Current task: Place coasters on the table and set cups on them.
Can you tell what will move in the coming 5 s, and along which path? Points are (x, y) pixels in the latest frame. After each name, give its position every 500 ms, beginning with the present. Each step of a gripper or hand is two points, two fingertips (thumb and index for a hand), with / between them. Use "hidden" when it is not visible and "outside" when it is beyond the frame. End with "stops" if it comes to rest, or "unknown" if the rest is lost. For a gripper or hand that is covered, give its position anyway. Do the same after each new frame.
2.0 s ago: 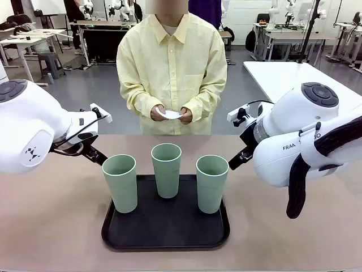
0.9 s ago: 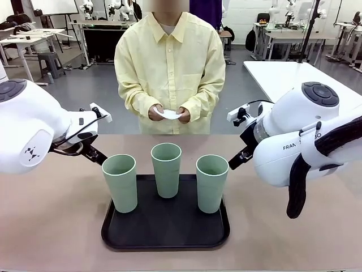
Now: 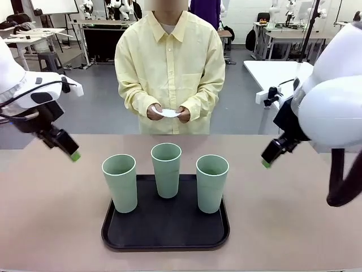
white paper coaster: (168, 113) (168, 113) (168, 113) (168, 113) (168, 113) (183, 117) (239, 140) (273, 158) (276, 162) stops
white paper coaster: (166, 113) (166, 113) (166, 113) (165, 113) (165, 113) (163, 114) (163, 114) (164, 114) (167, 112) (163, 108) (158, 108)
white paper coaster: (165, 113) (165, 113) (165, 113) (164, 112) (164, 113) (163, 114) (162, 114) (163, 114) (166, 112) (162, 108) (158, 108)
hand on the left: (161, 111)/(165, 116) (161, 111)/(165, 116) (161, 111)/(164, 116) (161, 110)/(164, 116) (160, 110)/(164, 116) (158, 110)/(162, 117) (157, 110)/(162, 116) (158, 110)/(163, 116) (161, 108)/(168, 114) (157, 106)/(164, 111) (153, 106)/(160, 111)
hand on the right: (176, 111)/(173, 116) (177, 111)/(174, 116) (177, 111)/(174, 116) (177, 111)/(173, 116) (178, 110)/(173, 116) (191, 113)/(185, 119) (241, 135)/(242, 139) (267, 150)/(273, 151) (226, 126)/(227, 132) (179, 107)/(173, 115) (164, 106)/(157, 112)
robot's left gripper: (76, 160)/(55, 147) (66, 168)/(42, 155) (65, 138)/(54, 145) (26, 123)/(27, 151) (14, 123)/(12, 152) stops
robot's right gripper: (289, 152)/(267, 166) (304, 160)/(281, 177) (301, 155)/(289, 152) (327, 169)/(335, 147) (361, 171)/outside (360, 172)/outside (360, 173)/outside (361, 173)/outside (361, 173)/outside (360, 172)/outside (318, 138)/(311, 135)

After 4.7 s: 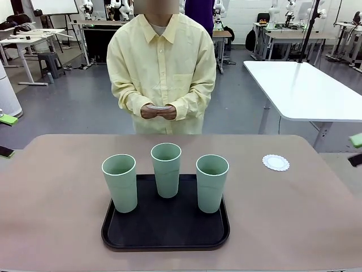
white paper coaster: (159, 107) (158, 108) (158, 109) (164, 109) stops
white paper coaster: (159, 107) (158, 108) (158, 109) (164, 109) stops
hand on the left: (154, 106)/(160, 110) (153, 107)/(159, 111) (153, 107)/(160, 112) (159, 107)/(165, 112) (161, 107)/(167, 112) stops
hand on the right: (165, 106)/(157, 112) (164, 106)/(156, 113) (165, 107)/(157, 113) (171, 107)/(163, 113) (173, 107)/(166, 112) stops
robot's right gripper: (351, 162)/(351, 143) (300, 136)/(297, 144) (279, 148)/(278, 164) (279, 147)/(278, 163) (269, 145)/(274, 164) (258, 145)/(268, 162) (259, 147)/(269, 163) (255, 150)/(265, 166) (240, 162)/(249, 179) (226, 168)/(235, 185) (221, 170)/(230, 188)

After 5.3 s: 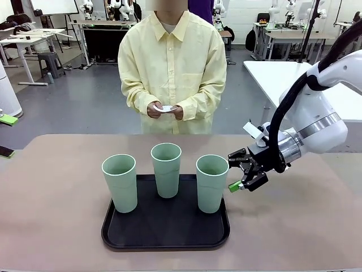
green plastic cup: (211, 184) (211, 184) (211, 184) (210, 184) (208, 183) (206, 182) (204, 182) (212, 167) (225, 143) (238, 120) (283, 103)
robot's right gripper: (219, 172)/(229, 189) (216, 175)/(226, 192) (212, 179)/(222, 197) (209, 181)/(219, 199) (204, 180)/(213, 198) (200, 180)/(209, 198) (197, 190)/(198, 193) (203, 165)/(211, 180) (225, 120)/(232, 137) (225, 121)/(232, 138) (268, 103)/(273, 117)

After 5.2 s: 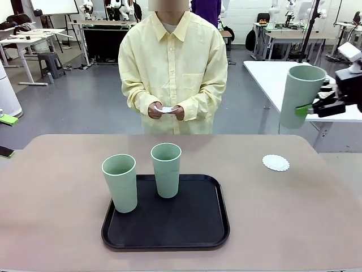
green plastic cup: (301, 96) (306, 96) (311, 96) (302, 109) (295, 120) (289, 128) (286, 137) (283, 141) (283, 143) stops
robot's right gripper: (289, 99)/(293, 112) (302, 99)/(305, 110) (301, 100)/(305, 110) (288, 113)/(292, 123) (287, 121)/(292, 131) (281, 130)/(287, 140) (278, 138)/(284, 147) (275, 141)/(281, 151) (275, 143)/(282, 153) (275, 145)/(282, 155) (276, 145)/(284, 156)

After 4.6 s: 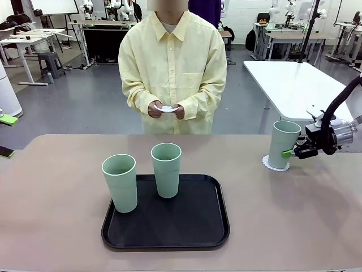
robot's right gripper: (275, 145)/(283, 155) (276, 145)/(284, 156) (279, 145)/(287, 156) (284, 143)/(292, 154) (293, 142)/(299, 152) (334, 138)/(328, 147) (341, 138)/(328, 143) (349, 126)/(328, 133) (352, 125)/(329, 131) (350, 125)/(329, 131) (353, 136)/(332, 141)

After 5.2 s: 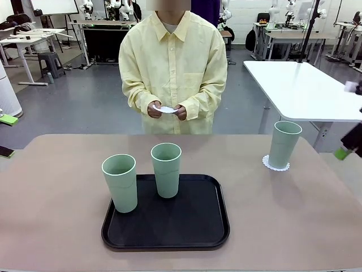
white paper coaster: (166, 109) (165, 109) (165, 109) (170, 113) (174, 116) (173, 139) (172, 151) stops
white paper coaster: (165, 109) (164, 109) (163, 109) (160, 110) (156, 110) (155, 110) (154, 109) (154, 110) (153, 110) (156, 109) (161, 108)
hand on the left: (160, 107)/(163, 113) (159, 107)/(163, 113) (159, 107)/(163, 113) (156, 108)/(159, 113) (152, 108)/(156, 113) (151, 107)/(155, 112) (150, 107)/(155, 112) (149, 107)/(155, 113) (148, 108)/(155, 113) (151, 107)/(158, 113) (157, 106)/(163, 112)
hand on the right: (174, 108)/(172, 113) (174, 108)/(170, 113) (174, 107)/(170, 112) (178, 110)/(174, 116) (181, 114)/(177, 119) (180, 135)/(182, 141) (174, 138)/(176, 144) (165, 125)/(163, 132) (157, 113)/(151, 120) (156, 108)/(149, 115) (161, 107)/(155, 114)
robot's right gripper: (358, 158)/(338, 158) outside outside outside outside outside outside outside outside outside outside

